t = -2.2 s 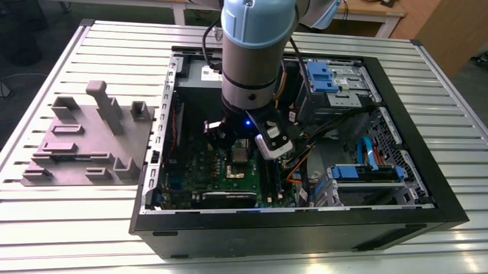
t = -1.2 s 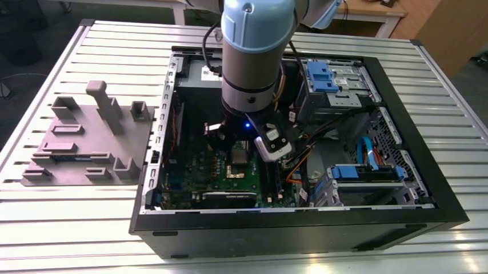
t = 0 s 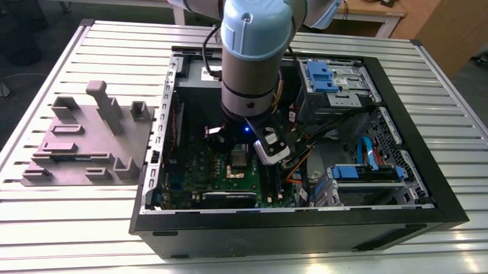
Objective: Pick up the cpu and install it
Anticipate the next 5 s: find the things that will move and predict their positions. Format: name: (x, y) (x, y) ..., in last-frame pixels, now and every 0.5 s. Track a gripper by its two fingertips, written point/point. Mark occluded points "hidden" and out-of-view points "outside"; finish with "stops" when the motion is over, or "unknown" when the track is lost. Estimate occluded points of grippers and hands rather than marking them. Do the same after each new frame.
square silver CPU: (239, 158) (239, 157) (239, 158) (238, 161) (237, 164) (235, 166) stops
gripper: (251, 160)/(233, 161) (251, 158)/(233, 159) (251, 161)/(232, 162) (249, 164)/(231, 165) (249, 166)/(230, 167) (248, 168)/(230, 169) stops

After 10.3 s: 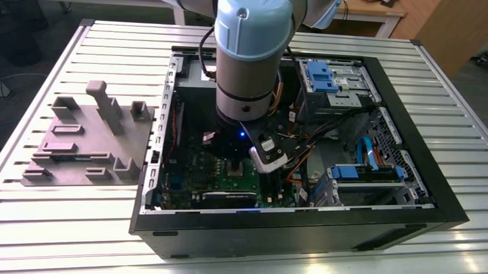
gripper: (239, 167)/(238, 167) (239, 166)/(238, 166) (239, 166)/(239, 166) (239, 166)/(239, 166) (239, 165)/(239, 165) (239, 165)/(239, 165) (239, 163)/(239, 163) (239, 159)/(239, 159) (240, 154)/(240, 154) (241, 150)/(241, 150) (241, 150)/(241, 150)

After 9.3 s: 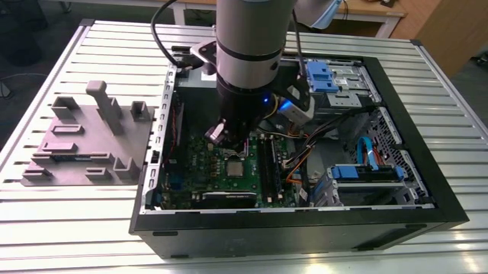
gripper: (240, 151)/(240, 151) (240, 151)/(240, 151) (240, 151)/(240, 151) (240, 151)/(239, 151) (239, 147)/(239, 147) (247, 145)/(247, 145) (258, 145)/(258, 145) (262, 139)/(262, 140) (261, 137)/(261, 137) (261, 134)/(261, 134) (260, 132)/(260, 132)

